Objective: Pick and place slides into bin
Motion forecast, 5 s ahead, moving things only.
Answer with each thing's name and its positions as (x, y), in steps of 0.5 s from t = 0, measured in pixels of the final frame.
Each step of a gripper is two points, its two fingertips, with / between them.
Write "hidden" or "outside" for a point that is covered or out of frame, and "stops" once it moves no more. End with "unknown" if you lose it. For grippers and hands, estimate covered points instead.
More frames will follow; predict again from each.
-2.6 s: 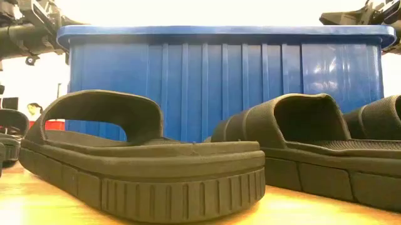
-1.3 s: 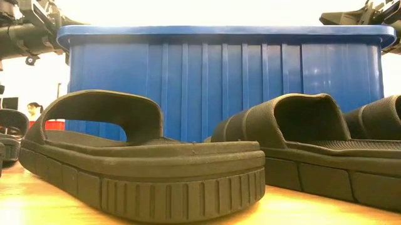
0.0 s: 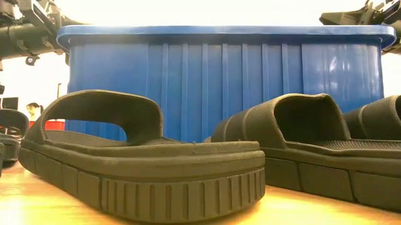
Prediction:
left gripper: (91, 24)/(88, 26) (91, 24)/(88, 26) (103, 23)/(99, 25) outside outside outside outside outside outside outside outside
right gripper: (319, 19)/(322, 14) (321, 13)/(324, 9) (345, 22)/(348, 19) outside (320, 12)/(321, 3) (332, 14)/(327, 0) (335, 22)/(325, 6) (334, 30)/(323, 15) (332, 37)/(320, 24) (332, 53)/(318, 42) (333, 73)/(316, 63)

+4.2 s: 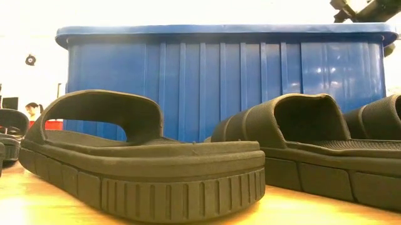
right gripper: (332, 41)/(320, 28) (332, 61)/(317, 51) (339, 77)/(321, 69) (349, 89)/(330, 83) (351, 101)/(333, 95) (353, 111)/(336, 107) (354, 122)/(338, 119) (352, 126)/(345, 123) (351, 126)/(347, 124) (349, 113)/(346, 111) (341, 89)/(337, 87)

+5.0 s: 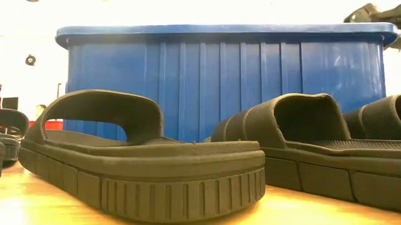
purple slide sandal: hidden hidden hidden hidden hidden (277, 14) (263, 15) (250, 16) (247, 17) (248, 17) (251, 14)
right gripper: (341, 89)/(337, 87) (322, 67)/(318, 65) (307, 44)/(303, 41) (297, 29)/(294, 26) (288, 15)/(285, 10) (277, 6)/(274, 1) (263, 7)/(261, 2) (250, 7)/(247, 2) (245, 7)/(243, 2) (243, 7)/(241, 2) (243, 4)/(241, 1)

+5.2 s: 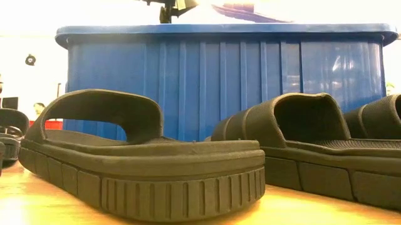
purple slide sandal: (252, 13) (254, 9) (253, 0) (246, 0) (239, 1) (234, 1) (234, 1) (233, 0) (229, 0) (237, 8) (249, 17)
left gripper: (199, 4)/(197, 6) (198, 0)/(196, 1) (200, 0)/(199, 1) (197, 3)/(194, 1) (193, 7)/(189, 1) (190, 9)/(187, 1) (190, 8)/(187, 1) (192, 7)/(188, 0) (193, 5)/(189, 0) (191, 4)/(187, 1) (187, 3)/(184, 2)

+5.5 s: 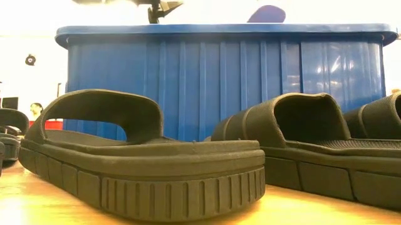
left gripper: (184, 2)/(182, 4) (181, 7)/(179, 8) (180, 9)/(179, 11) stops
right gripper: outside (266, 53)/(254, 47) (266, 78)/(251, 72) (268, 85)/(252, 78) (269, 91)/(253, 85) (271, 95)/(255, 89) (273, 97)/(257, 91) (272, 96)/(256, 90) (268, 92)/(252, 86) (264, 81)/(249, 75) (255, 53)/(244, 45)

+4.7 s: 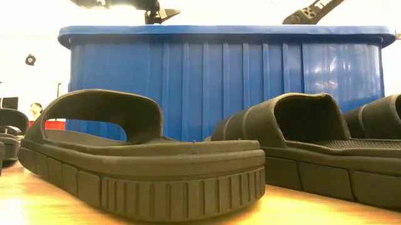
left gripper: (181, 11)/(179, 13) (181, 11)/(179, 13) (187, 5)/(185, 17) (191, 1)/(188, 12) (185, 3)/(182, 5) (157, 14)/(154, 17) (123, 27)/(118, 33) (104, 54)/(98, 58) (98, 79)/(91, 82) (101, 95)/(90, 97) (96, 107)/(81, 108)
right gripper: (263, 75)/(247, 69) (249, 39)/(241, 30) outside outside outside outside (266, 3)/(268, 2) (253, 10)/(255, 9) (250, 13)/(253, 12) (250, 13)/(251, 9) (250, 16)/(248, 5)

